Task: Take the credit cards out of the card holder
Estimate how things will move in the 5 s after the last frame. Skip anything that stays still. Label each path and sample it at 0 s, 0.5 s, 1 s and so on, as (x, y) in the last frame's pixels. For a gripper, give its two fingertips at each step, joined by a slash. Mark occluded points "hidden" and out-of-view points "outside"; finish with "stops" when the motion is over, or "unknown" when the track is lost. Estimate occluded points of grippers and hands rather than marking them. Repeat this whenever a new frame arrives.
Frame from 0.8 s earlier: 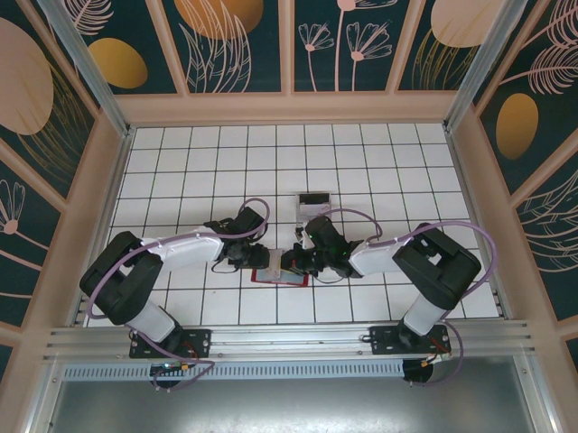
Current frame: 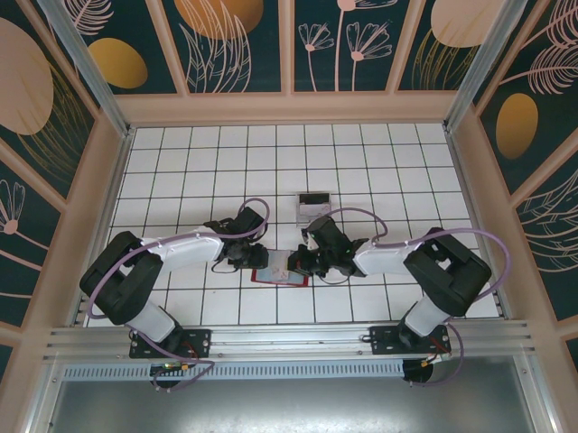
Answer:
pale pink credit card: (285, 263) (295, 251) (302, 236) (308, 221) (312, 208) stops
robot's left gripper: (252, 263)/(262, 263) (252, 263)/(262, 263) (251, 256)/(262, 256) (252, 247)/(264, 247) (255, 241)/(267, 242) (255, 241)/(267, 241) (252, 239)/(264, 240) (253, 233)/(265, 233) (242, 218)/(265, 219) (200, 194)/(233, 190) (147, 208)/(178, 195)
robot's right gripper: (288, 267)/(288, 267) (299, 257)/(299, 257) (303, 221)/(303, 221) (318, 206)/(318, 206) (322, 205)/(322, 204) (321, 209)/(321, 209) (320, 214)/(320, 210) (320, 196)/(321, 187) (328, 195)/(336, 179) (360, 190)/(389, 177) (374, 198)/(405, 197)

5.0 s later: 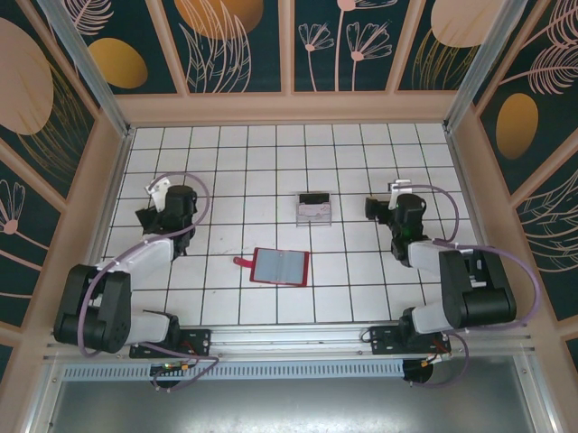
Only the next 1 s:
robot's right gripper: (374, 198)/(405, 198) (385, 192)/(417, 195) (389, 194)/(419, 197)

